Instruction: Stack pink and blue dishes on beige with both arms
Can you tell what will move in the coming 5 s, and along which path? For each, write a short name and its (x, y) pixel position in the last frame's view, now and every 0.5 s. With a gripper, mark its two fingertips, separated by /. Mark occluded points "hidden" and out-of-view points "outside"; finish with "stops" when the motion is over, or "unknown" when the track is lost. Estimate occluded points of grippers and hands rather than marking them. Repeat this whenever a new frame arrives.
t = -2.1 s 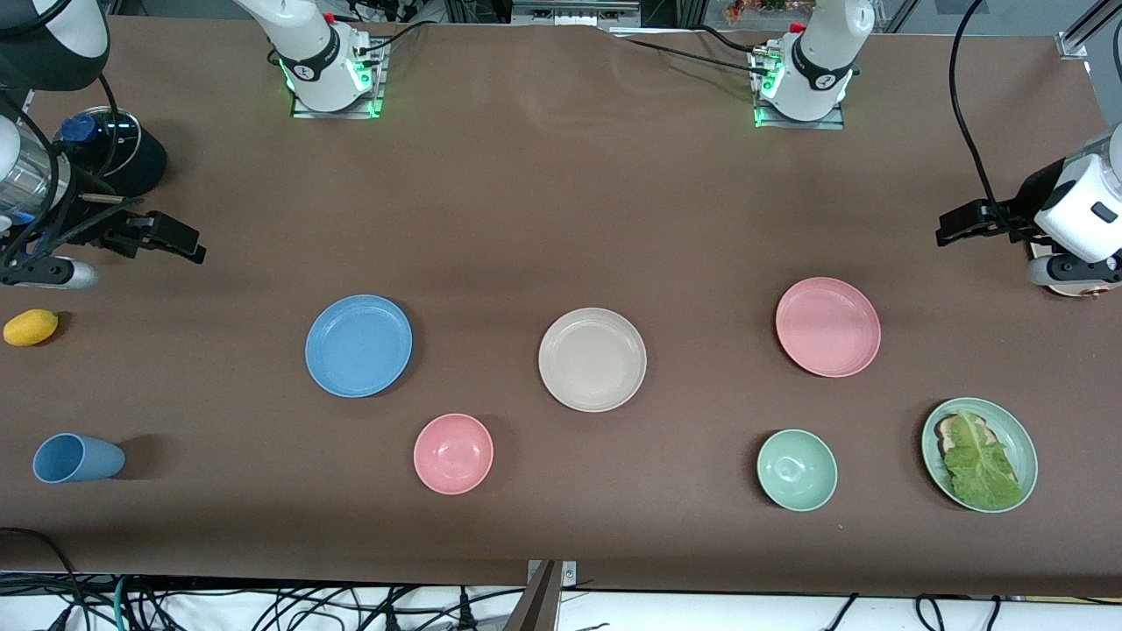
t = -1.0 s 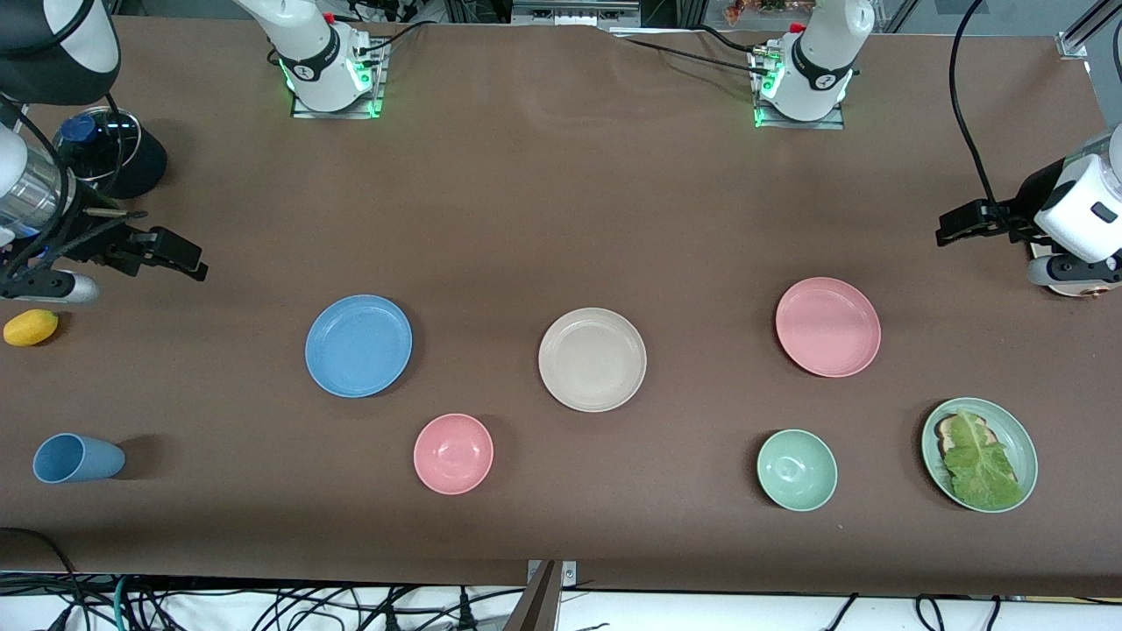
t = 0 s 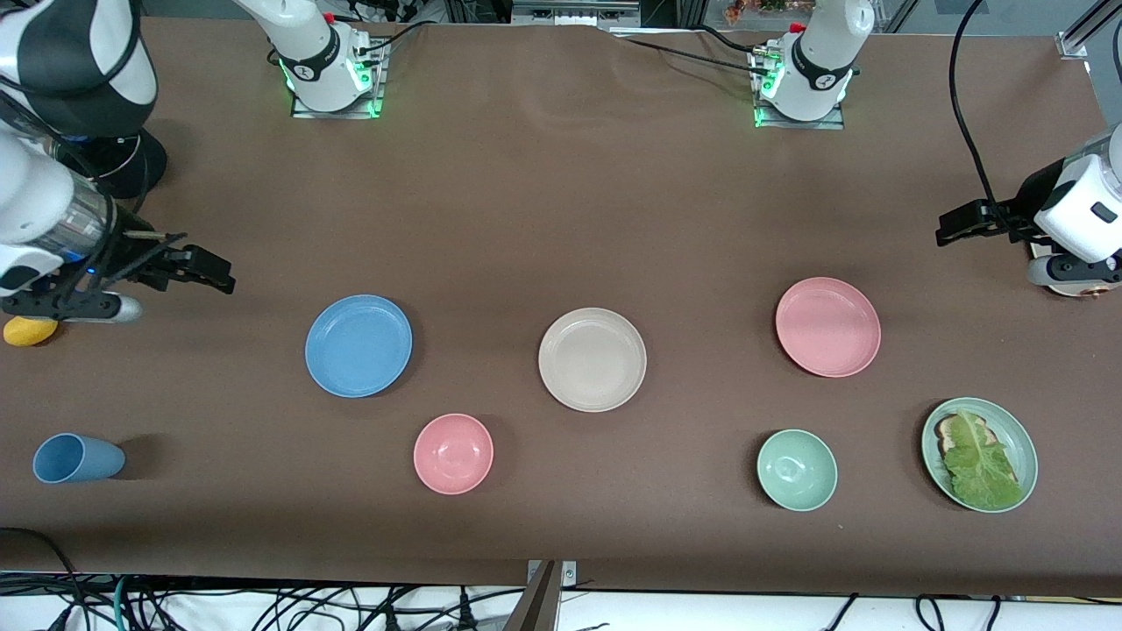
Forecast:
robot's left gripper: (940, 238)/(1007, 235) (940, 238)/(1007, 236) (940, 238)/(1007, 236) (939, 238)/(1006, 236) (939, 238)/(1006, 236) (939, 238)/(1006, 236) (931, 253)/(992, 249) (899, 315)/(949, 308) (847, 323)/(891, 320) (851, 320)/(879, 321) (863, 326)/(871, 326)
robot's right gripper: (166, 285)/(227, 288) (199, 300)/(256, 303) (212, 304)/(268, 306) (210, 305)/(266, 307) (212, 305)/(267, 307) (222, 308)/(276, 310) (221, 304)/(275, 306) (213, 303)/(269, 304) (215, 305)/(270, 307) (227, 330)/(278, 332) (234, 347)/(283, 350)

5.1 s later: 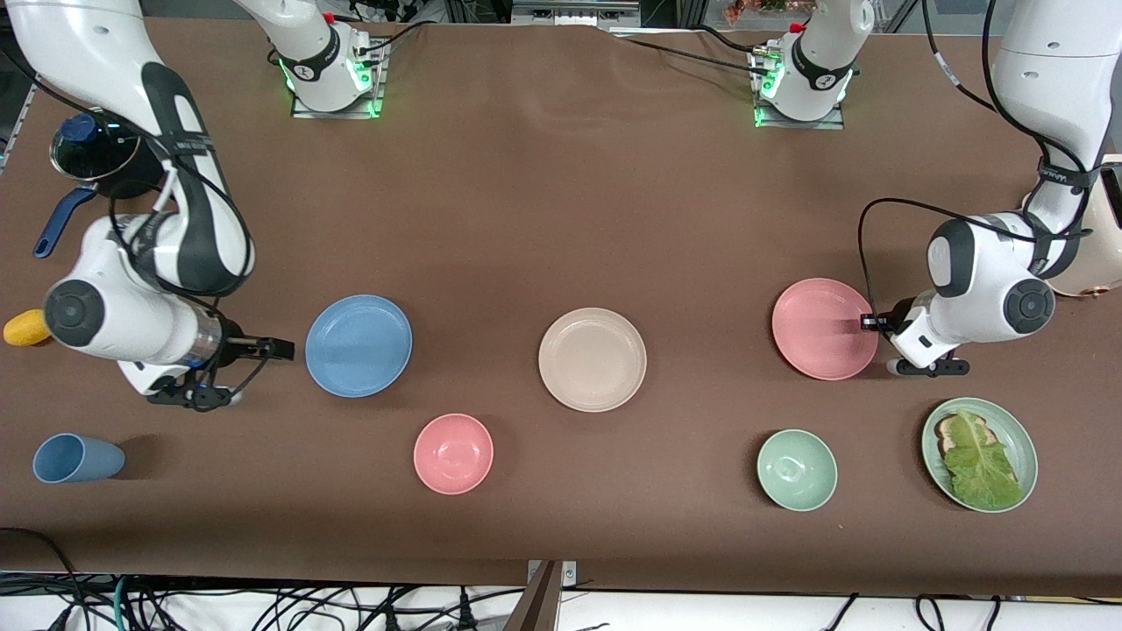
pink plate: (824, 328) (782, 337) (692, 335) (625, 340) (602, 355) (593, 359) stops
blue plate: (359, 345) (359, 345) (359, 345) (359, 345) (359, 345) (360, 346) (359, 352) (442, 348) (546, 342) (589, 345) (596, 347)
robot's left gripper: (863, 327)/(870, 327) (832, 327)/(836, 327) (742, 317)/(745, 316) (653, 319)/(655, 319) (653, 336)/(663, 333) (699, 353)/(740, 340) (816, 349)/(864, 336) (899, 322)/(958, 315) (947, 281)/(1012, 275) (942, 259)/(1008, 255) (941, 260)/(1007, 257)
robot's right gripper: (241, 352)/(289, 354) (274, 351)/(318, 352) (284, 346)/(327, 346) (289, 344)/(329, 344) (296, 344)/(326, 345) (309, 344)/(320, 344) (301, 351)/(304, 351) (369, 344)/(372, 344) (524, 326)/(527, 326) (540, 330)/(543, 331) (545, 331)/(549, 332)

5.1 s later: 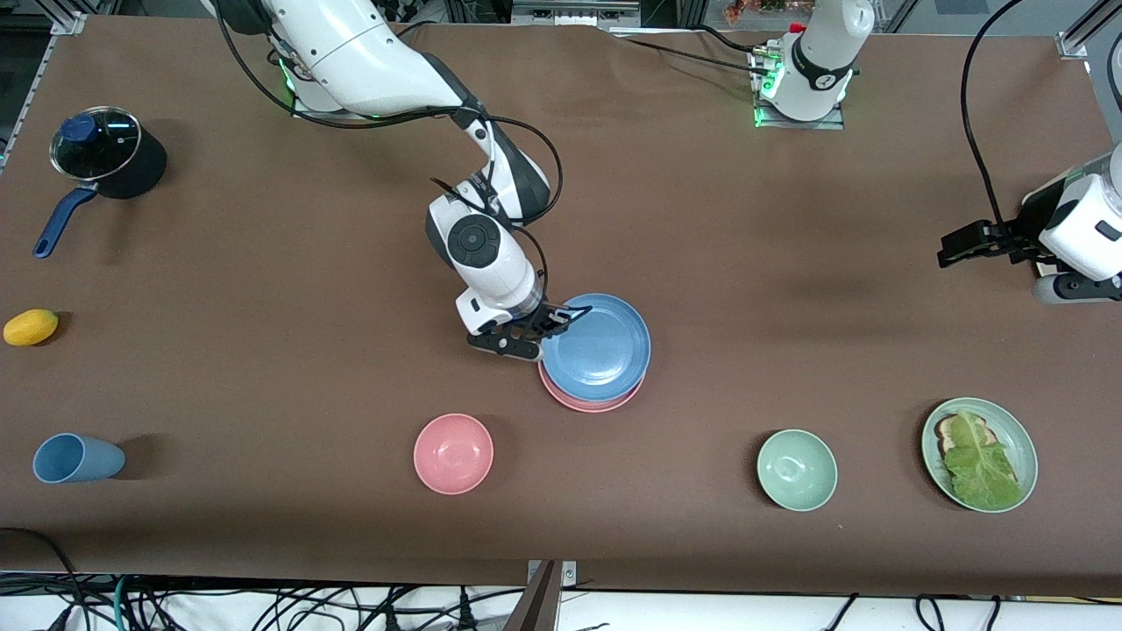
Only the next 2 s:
robot's right gripper: (542, 332)/(549, 333) (446, 351)/(490, 357) (295, 342)/(351, 349) (211, 281)/(274, 287) (156, 258)/(220, 261)

